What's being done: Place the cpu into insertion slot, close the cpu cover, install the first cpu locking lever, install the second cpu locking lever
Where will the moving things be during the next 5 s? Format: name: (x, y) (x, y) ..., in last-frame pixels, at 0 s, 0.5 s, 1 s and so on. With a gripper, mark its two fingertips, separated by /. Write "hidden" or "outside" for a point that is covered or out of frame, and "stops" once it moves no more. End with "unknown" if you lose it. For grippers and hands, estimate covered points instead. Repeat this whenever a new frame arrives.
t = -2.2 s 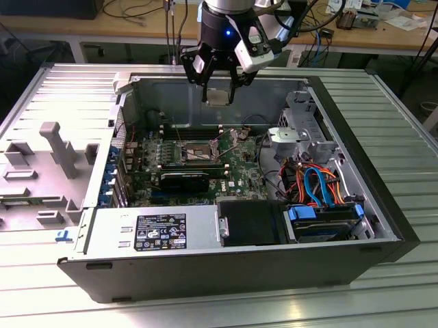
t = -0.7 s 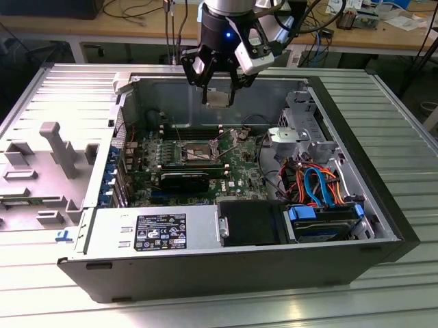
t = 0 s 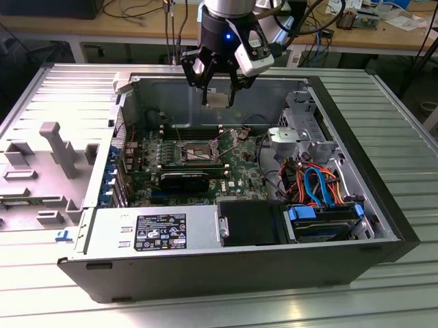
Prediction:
silver square CPU: (218, 100) (218, 101) (218, 102) (218, 103) (215, 104) (213, 105) (211, 105) (209, 106) stops
gripper: (229, 102)/(206, 102) (229, 103)/(206, 102) (229, 104)/(206, 103) (229, 105)/(206, 104) (228, 106)/(206, 105) (224, 106)/(201, 105) (222, 107)/(199, 106) (220, 108)/(197, 107) stops

